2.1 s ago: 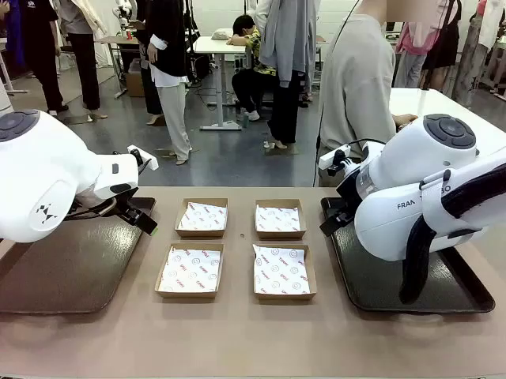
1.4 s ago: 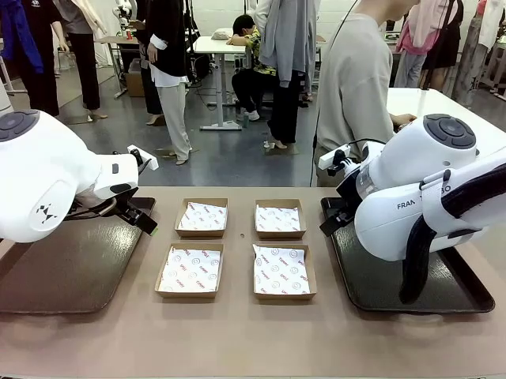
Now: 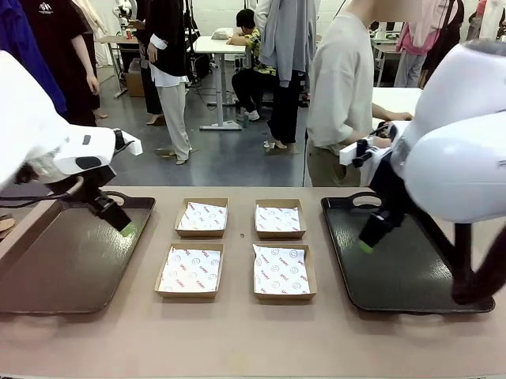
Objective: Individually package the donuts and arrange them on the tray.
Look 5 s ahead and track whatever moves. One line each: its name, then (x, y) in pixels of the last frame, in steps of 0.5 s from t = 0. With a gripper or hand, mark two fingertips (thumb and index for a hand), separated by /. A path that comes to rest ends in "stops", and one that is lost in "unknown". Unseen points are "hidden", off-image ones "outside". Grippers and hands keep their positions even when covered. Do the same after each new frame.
small black serving tray: hidden (383, 143) (340, 141) (288, 139) (255, 142) (243, 150) (239, 156) (233, 158) (234, 159) (235, 155) (244, 153)
chocolate donut: hidden (357, 136) (318, 133) (269, 129) (243, 128) (233, 134) (227, 141) (216, 143) (216, 146) (218, 141) (226, 139)
red donut: hidden (378, 144) (332, 142) (274, 139) (234, 139) (220, 146) (218, 154) (213, 157) (213, 160) (215, 155) (223, 153)
yellow donut: hidden (404, 140) (361, 140) (308, 141) (267, 146) (256, 155) (258, 162) (255, 161) (256, 162) (257, 157) (265, 156)
purple sprinkled donut: hidden (379, 131) (344, 130) (300, 130) (275, 133) (267, 140) (264, 146) (254, 145) (254, 147) (256, 142) (265, 140)
hand on the left: (384, 141)/(391, 144) (354, 139)/(357, 147) (303, 135)/(302, 143) (246, 130)/(241, 138) (212, 129)/(206, 133) (199, 134)/(193, 138) (192, 142)/(186, 147) (182, 148)/(176, 154) (182, 151)/(177, 158) (183, 146)/(178, 153) (192, 143)/(186, 150)
hand on the right: (408, 117)/(414, 120) (399, 127)/(411, 131) (366, 134)/(377, 137) (326, 140)/(334, 141) (295, 147)/(303, 151) (287, 155)/(294, 161) (288, 161)/(297, 166) (282, 158)/(293, 162) (283, 158)/(293, 162) (284, 153)/(295, 157) (294, 153)/(304, 157)
robot's left gripper: (127, 232)/(102, 212) (89, 239)/(63, 217) (92, 241)/(66, 221) (77, 182)/(65, 200) (15, 134)/(29, 179) outside outside stops
robot's right gripper: (394, 225)/(366, 248) (439, 231)/(410, 260) (437, 233)/(408, 259) (471, 216)/(449, 202) outside outside outside outside stops

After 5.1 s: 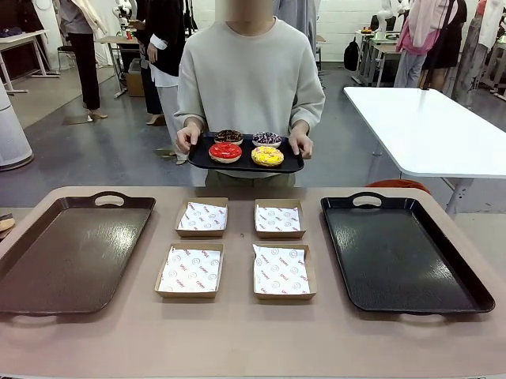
small black serving tray: (246, 152) (250, 151) (250, 150) (249, 150) (250, 149) (251, 148) stops
chocolate donut: (229, 138) (232, 136) (233, 136) (232, 135) (232, 135) (233, 134) (233, 133) stops
red donut: (225, 152) (229, 150) (230, 150) (229, 149) (230, 148) (230, 147) stops
yellow donut: (267, 156) (271, 154) (271, 153) (271, 152) (271, 151) (271, 150) stops
purple sprinkled donut: (266, 140) (270, 139) (271, 138) (270, 137) (270, 136) (270, 135) (270, 134) stops
hand on the left: (194, 143)/(188, 150) (198, 142)/(193, 147) (199, 141)/(193, 147) (198, 140)/(193, 146) (199, 140)/(194, 146) (200, 140)/(195, 145) (200, 139)/(195, 144) (201, 136)/(196, 143) stops
hand on the right: (296, 153)/(306, 157) (302, 151)/(310, 155) (302, 150)/(310, 154) (301, 149)/(308, 153) (301, 148)/(307, 152) (300, 147)/(307, 151) (301, 146)/(307, 150) stops
robot's left gripper: outside outside (1, 179)/(1, 220) (104, 136)/(80, 164) (144, 160)/(112, 172) (160, 176)/(127, 183) (160, 178)/(127, 184) (162, 180)/(129, 186) (180, 202)/(148, 202) (188, 209)/(157, 208) (179, 215)/(173, 215)

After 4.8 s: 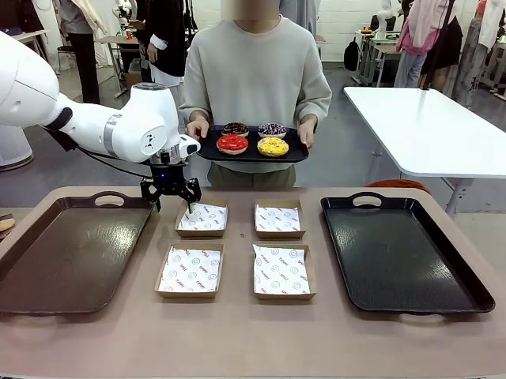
small black serving tray: (253, 144) (252, 145) (252, 145) (252, 144) (252, 146) (252, 148) (253, 150) (254, 151) (258, 153) (263, 153) (256, 152)
chocolate donut: (235, 130) (235, 130) (235, 130) (234, 130) (234, 133) (233, 130) (227, 112) (220, 139) (211, 161) (209, 164) (207, 165)
red donut: (232, 144) (232, 144) (232, 144) (231, 144) (232, 147) (232, 148) (232, 150) (234, 153) (238, 156) (241, 156) (234, 153)
yellow donut: (273, 147) (272, 148) (272, 147) (272, 146) (272, 149) (273, 150) (273, 152) (274, 154) (278, 155) (281, 155) (274, 154)
purple sprinkled donut: (272, 131) (272, 131) (272, 130) (271, 130) (271, 132) (271, 133) (271, 135) (272, 136) (275, 138) (279, 139) (272, 140)
paper-lined cardboard box: (202, 218) (202, 218) (198, 218) (197, 216) (199, 180) (205, 162) (205, 165) stops
hand on the left: (203, 136)/(198, 142) (203, 136)/(198, 142) (203, 137)/(198, 142) (203, 134)/(195, 137) (223, 120)/(215, 128) (245, 123)/(240, 129) (239, 107)/(232, 109) (239, 134)/(230, 135) (233, 159)/(229, 166) (229, 134)/(215, 137) (210, 132)/(203, 137)
hand on the right: (304, 143)/(309, 147) (303, 143)/(309, 148) (304, 143)/(309, 148) (304, 142)/(309, 147) (303, 143)/(309, 148) (303, 145)/(309, 149) (303, 147)/(310, 151) (304, 147)/(311, 151) (308, 148)/(314, 152) (312, 148)/(318, 153) (305, 149)/(311, 154)
robot's left gripper: (186, 213)/(165, 212) (183, 217)/(171, 216) (179, 215)/(178, 215) (177, 211)/(176, 211) (176, 173)/(175, 173) (182, 155)/(182, 155) stops

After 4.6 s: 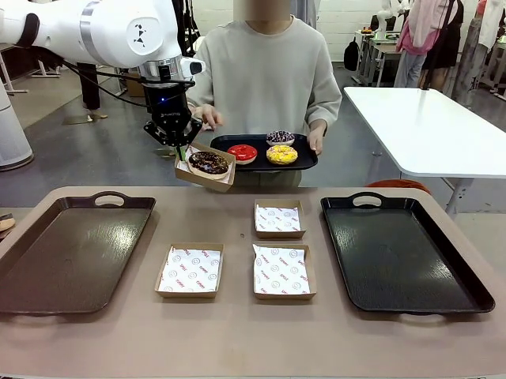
small black serving tray: (263, 153) (254, 152) (246, 151) (247, 150) (251, 147) (254, 146) stops
chocolate donut: (209, 164) (207, 166) (206, 167) (208, 167) (203, 165) (169, 171) (143, 197) (122, 218) (116, 222) stops
red donut: (241, 155) (232, 153) (225, 150) (225, 149) (230, 147) (233, 144) stops
yellow donut: (281, 155) (272, 154) (265, 153) (266, 151) (271, 149) (274, 148) stops
purple sprinkled donut: (280, 139) (271, 140) (263, 140) (264, 139) (270, 136) (273, 134) stops
paper-lined cardboard box: (205, 167) (203, 168) (201, 169) (204, 169) (197, 166) (160, 171) (133, 197) (111, 219) (106, 223) stops
hand on the left: (222, 123)/(214, 129) (207, 134)/(200, 140) (195, 143)/(188, 148) (195, 142)/(189, 147) (200, 141)/(194, 145) (203, 140)/(197, 144) stops
hand on the right: (312, 148)/(319, 153) (303, 149)/(309, 154) (296, 149)/(302, 154) (296, 147)/(303, 152) (302, 145)/(308, 150) (304, 144)/(311, 148) stops
robot's left gripper: (182, 158)/(181, 158) (182, 158)/(181, 158) (179, 160)/(178, 160) (181, 160)/(180, 160) (177, 158)/(176, 158) (141, 163)/(140, 163) (113, 190)/(112, 190) (89, 211)/(89, 211) (84, 214)/(83, 214) stops
robot's right gripper: outside outside outside outside outside (446, 160)/(424, 126) (380, 173)/(347, 153) (355, 202)/(320, 189) (354, 204)/(319, 192) (355, 204)/(319, 192) (347, 207)/(311, 201)

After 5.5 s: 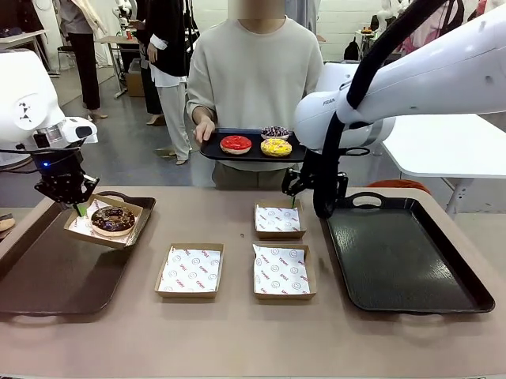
chocolate donut: (113, 220) (116, 218) (120, 214) stops
paper-lined cardboard box: (104, 222) (108, 219) (112, 216) stops
robot's left gripper: (82, 214)/(81, 214) (86, 212)/(86, 212) (91, 206)/(91, 206) (91, 207)/(91, 207) (92, 207)/(91, 207) (93, 209)/(92, 209) (94, 208)/(93, 208) (105, 207)/(88, 208) (111, 205)/(82, 206) stops
robot's right gripper: (325, 209)/(292, 206) (319, 205)/(287, 203) (321, 208)/(289, 207) (319, 209)/(287, 207) (320, 214)/(289, 211) (320, 215)/(290, 212) (320, 216)/(290, 213) (308, 220)/(298, 219) (302, 221)/(302, 221) (302, 220)/(302, 220) (303, 212)/(302, 212)

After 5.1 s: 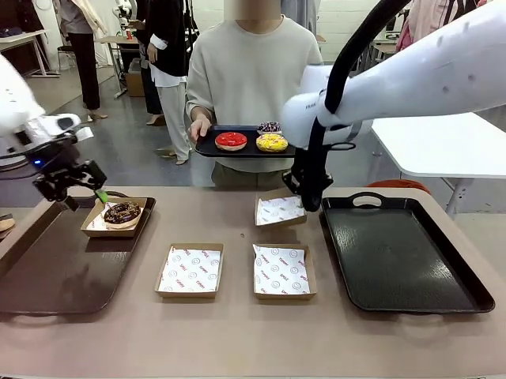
small black serving tray: (251, 142) (251, 141) (251, 143) (251, 144) (250, 144) (248, 144) (246, 145) (243, 147) (240, 148) (243, 147) (246, 145)
red donut: (231, 141) (231, 140) (231, 140) (233, 131) (248, 147) (262, 162) (271, 171) (271, 171) (271, 171) (301, 180) (330, 188)
yellow donut: (272, 143) (272, 143) (272, 145) (273, 147) (271, 147) (269, 146) (267, 147) (263, 148) (259, 150) (263, 148) (267, 146)
purple sprinkled donut: (271, 130) (271, 128) (271, 130) (272, 131) (270, 131) (268, 131) (265, 132) (262, 134) (259, 136) (263, 134) (267, 132)
paper-lined cardboard box: (281, 208) (280, 182) (276, 176) (274, 173) (273, 173) (272, 174) (272, 174) (272, 174) (272, 174) (304, 181) (335, 188)
hand on the left: (202, 134)/(195, 141) (201, 122)/(189, 134) (241, 123)/(232, 133) (242, 126)/(232, 138) (246, 128)/(237, 141) (250, 131)/(243, 144) (243, 133)/(237, 146) (218, 135)/(215, 147) (194, 137)/(192, 148) (197, 134)/(196, 145) (200, 131)/(200, 142)
hand on the right: (303, 139)/(308, 144) (303, 138)/(308, 143) (303, 140)/(308, 145) (304, 141)/(309, 146) (302, 141)/(307, 146) (300, 141)/(305, 146) (297, 142)/(303, 147) (294, 143)/(300, 148) (290, 144)/(296, 149) (294, 142)/(300, 147) (298, 139)/(303, 145)
robot's left gripper: (105, 202)/(78, 209) (50, 193)/(39, 217) outside outside outside outside outside outside outside (11, 186)/(6, 218) (72, 185)/(49, 210)
robot's right gripper: (304, 207)/(303, 206) (306, 179)/(305, 179) (302, 172)/(301, 172) (299, 170)/(298, 170) (298, 170)/(298, 170) (298, 170)/(298, 170) (298, 170)/(298, 170) (298, 170)/(298, 170) (298, 170)/(298, 170) (324, 159)/(323, 159) (376, 180)/(376, 179)

